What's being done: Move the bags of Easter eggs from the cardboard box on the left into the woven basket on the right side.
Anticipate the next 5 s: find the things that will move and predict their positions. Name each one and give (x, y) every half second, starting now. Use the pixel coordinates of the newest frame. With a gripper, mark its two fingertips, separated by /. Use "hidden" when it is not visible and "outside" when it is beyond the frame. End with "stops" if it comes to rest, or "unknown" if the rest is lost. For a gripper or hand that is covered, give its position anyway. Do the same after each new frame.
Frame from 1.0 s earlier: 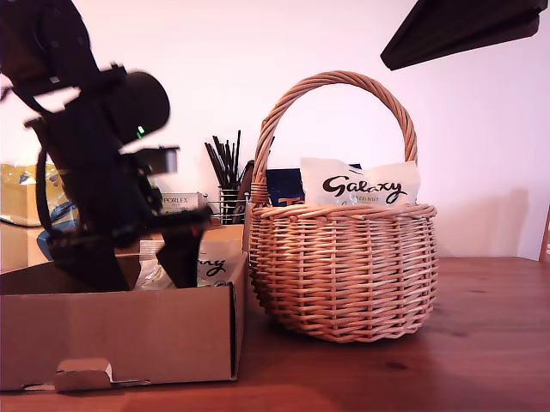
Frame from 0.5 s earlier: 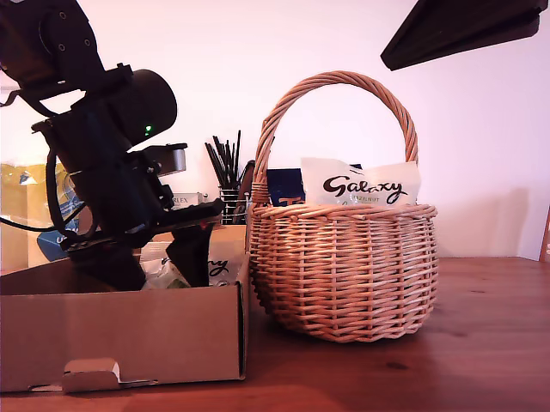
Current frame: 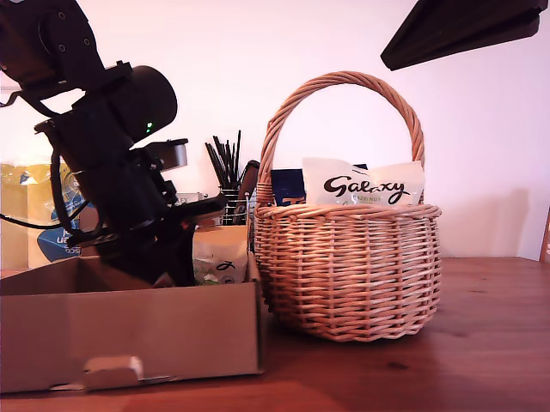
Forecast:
Galaxy creamy truffle egg bag: (198, 274) (198, 271) (198, 187) (197, 143) (227, 131) (305, 152) (350, 168) (346, 176) (342, 184) (345, 188) (345, 188)
dark blue egg bag: (319, 208) (321, 209) (321, 209) (321, 209) (321, 209) (321, 211) (321, 212) hidden hidden (323, 233) (323, 233)
left gripper: (184, 300)/(194, 296) (181, 286)/(191, 282) (181, 195)/(191, 191) (180, 147)/(190, 143) (210, 134)/(220, 130) (287, 157)/(297, 152) (333, 178)/(343, 173) (332, 197)/(345, 193) (330, 217)/(346, 212) (294, 131)/(316, 125) (239, 100)/(247, 96)
right gripper: (391, 70)/(381, 57) (391, 70)/(381, 57) (392, 72)/(381, 57) (394, 74)/(384, 60) (416, 72)/(406, 59) (469, 65)/(459, 53) (502, 59)/(491, 48) (503, 57)/(493, 46) (504, 55)/(494, 43) (495, 40)/(486, 30) (489, 61)/(481, 52)

